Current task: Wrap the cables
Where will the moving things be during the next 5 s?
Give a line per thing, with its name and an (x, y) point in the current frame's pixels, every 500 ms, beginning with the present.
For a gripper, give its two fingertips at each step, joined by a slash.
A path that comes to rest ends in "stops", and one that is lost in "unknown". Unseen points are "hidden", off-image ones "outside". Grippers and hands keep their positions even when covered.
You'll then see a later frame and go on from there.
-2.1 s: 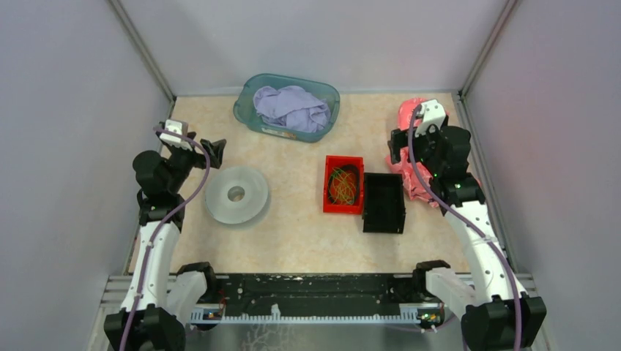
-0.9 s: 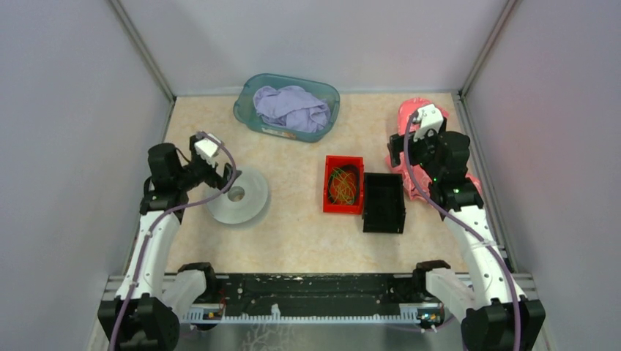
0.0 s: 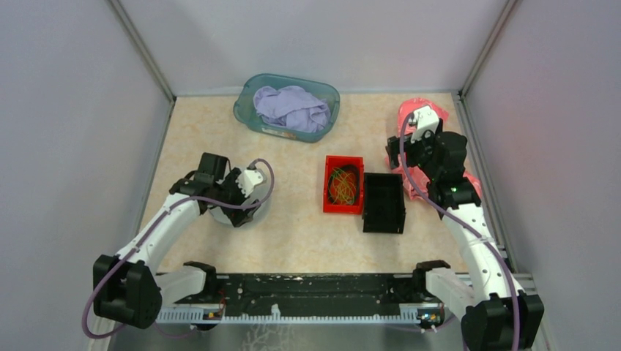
translucent grey spool: (239, 196) (251, 200) (271, 202) stops
thin yellow-green cable: (343, 186) (343, 186) (343, 186) (343, 186) (343, 186) (343, 186) (343, 184) (341, 172) (336, 166) stops
robot's left gripper: (239, 198)/(252, 219) (251, 207)/(260, 226) (276, 210)/(281, 230) (277, 210)/(282, 232) (288, 190)/(292, 218) (272, 162)/(283, 186) (270, 152)/(283, 176) (291, 131)/(299, 157) (301, 128)/(306, 151) (304, 144)/(308, 160) (310, 153)/(314, 168)
robot's right gripper: (388, 146)/(417, 134) (388, 146)/(417, 134) (387, 148)/(416, 136) (382, 151)/(410, 137) (352, 180)/(368, 161) (337, 201)/(344, 187) (336, 171)/(336, 171) (334, 88)/(334, 88) (324, 97)/(324, 97) (321, 107)/(322, 107) (325, 105)/(325, 105)

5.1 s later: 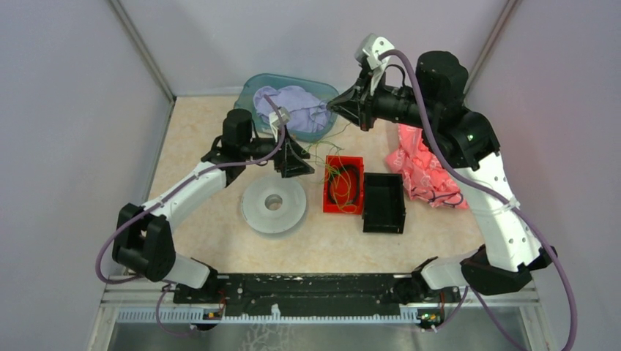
thin yellow-green cable: (335, 165) (338, 164) (336, 140) (320, 131) (288, 149) (308, 153) (329, 141) (349, 129) (366, 117) (357, 104) (353, 92)
robot's left gripper: (310, 157)/(314, 170) (311, 165)/(311, 165) (287, 113)/(287, 113) (261, 65)/(261, 65) (289, 83)/(289, 83) (302, 91)/(302, 91) (308, 103)/(308, 103) (307, 113)/(307, 113) (295, 114)/(295, 114) (270, 79)/(270, 79) (240, 57)/(240, 57)
robot's right gripper: (327, 104)/(327, 104) (346, 104)/(346, 103) (414, 96)/(414, 96) (402, 118)/(409, 112) (345, 152)/(358, 132) (316, 149)/(327, 135) (324, 132)/(327, 130) (378, 107)/(381, 106) (425, 96)/(434, 95) (431, 104)/(443, 101) (463, 69)/(472, 68)

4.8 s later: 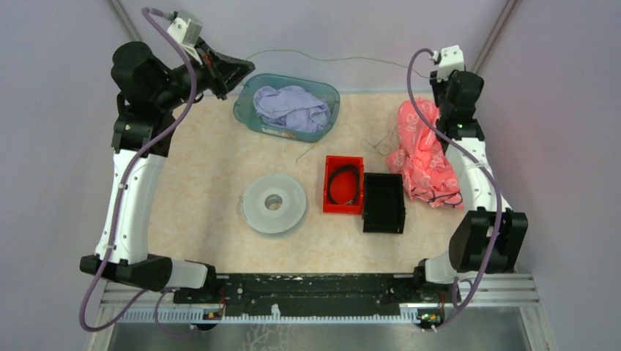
thin yellow-green cable: (349, 99) (358, 83) (353, 107) (349, 140) (350, 153) (352, 152) (354, 149) stops
robot's left gripper: (252, 64)/(252, 64) (220, 52)/(220, 52) (244, 61)/(244, 61) (307, 94)/(307, 94) (330, 114)/(330, 114) (332, 123)/(332, 123) (319, 121)/(325, 138) (321, 124)/(326, 141) (324, 127)/(330, 147) (328, 136)/(330, 150) (326, 140)/(326, 143)
robot's right gripper: (445, 85)/(455, 83) (499, 40)/(508, 39) (457, 74)/(470, 70) (376, 137)/(390, 118) (342, 127)/(348, 110) (336, 117)/(336, 117) (340, 104)/(340, 104) (338, 103)/(338, 103) (337, 106)/(337, 106) (336, 108)/(336, 108) (337, 115)/(337, 115)

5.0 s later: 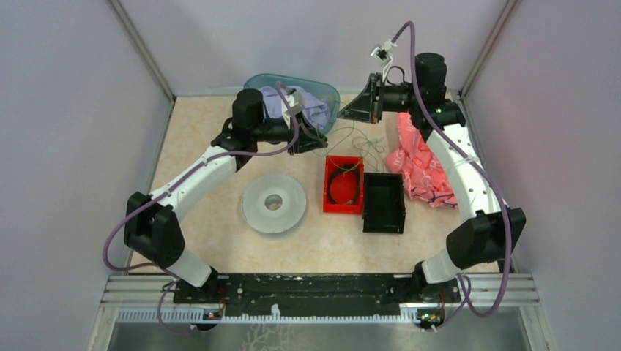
thin yellow-green cable: (357, 147) (356, 149) (355, 150) (353, 154) (353, 154) (353, 154) (356, 150) (357, 138) (356, 133) (352, 155) (352, 162)
robot's left gripper: (327, 140)/(327, 144) (319, 140)/(320, 145) (316, 144)/(316, 168) (319, 146)/(318, 164) (326, 146)/(325, 166) (325, 154)/(325, 156) (320, 138)/(320, 138) (313, 138)/(313, 138) (299, 121)/(299, 121) (310, 132)/(310, 132) (327, 163)/(327, 163)
robot's right gripper: (337, 114)/(337, 114) (340, 115)/(340, 115) (340, 112)/(340, 112) (339, 116)/(339, 116) (338, 119)/(338, 119) (338, 118)/(338, 118) (362, 108)/(362, 108) (395, 88)/(398, 87) (424, 76)/(430, 72) (372, 144)/(386, 125) (344, 149)/(350, 123)

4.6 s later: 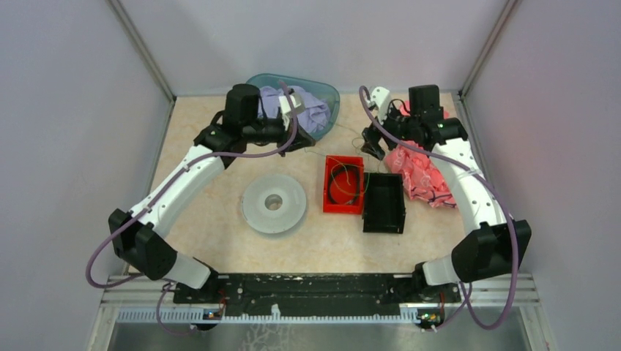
robot's left gripper: (316, 143)/(316, 143) (329, 163)/(329, 163) (332, 167)/(332, 167) (332, 167)/(332, 168) (318, 144)/(320, 165) (322, 151)/(323, 167) (327, 156)/(328, 163) (326, 159)/(326, 159) (321, 136)/(321, 136) (326, 150)/(326, 150) (328, 153)/(328, 153)
robot's right gripper: (362, 149)/(375, 128) (340, 154)/(343, 128) (332, 160)/(331, 148) (330, 153)/(330, 153) (326, 137)/(326, 137) (326, 125)/(326, 125) (328, 122)/(328, 122) (348, 112)/(348, 111) (348, 149)/(358, 128) (332, 147)/(340, 129) (330, 141)/(334, 133)

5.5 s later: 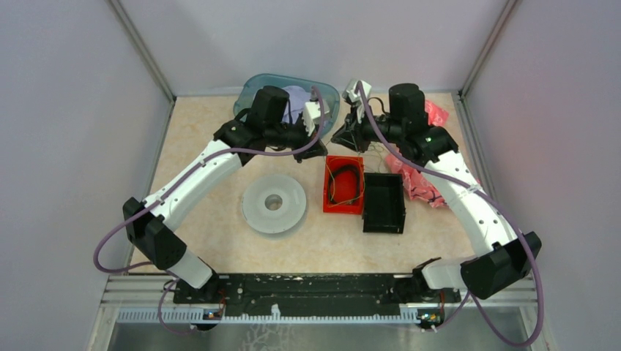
translucent grey spool: (274, 204) (274, 204) (274, 204) (274, 204) (274, 204) (277, 201) (290, 189) (301, 170) (304, 181) (301, 180) (296, 178)
thin yellow-green cable: (354, 167) (355, 167) (358, 164) (359, 162) (360, 160) stops
robot's left gripper: (328, 153)/(328, 153) (327, 155)/(327, 155) (308, 147)/(316, 174) (278, 198)/(280, 225) (274, 207)/(273, 234) (276, 214)/(275, 234) (290, 188)/(294, 208) (300, 169)/(306, 177) (300, 179)/(303, 179) (295, 175)/(297, 172) (291, 175)/(292, 170)
robot's right gripper: (331, 139)/(332, 137) (331, 141)/(331, 141) (342, 130)/(342, 130) (349, 123)/(349, 123) (350, 126)/(350, 125) (351, 125)/(351, 125) (349, 110)/(350, 110) (352, 111)/(352, 111) (352, 112)/(352, 112) (348, 116)/(348, 116) (341, 118)/(341, 118)

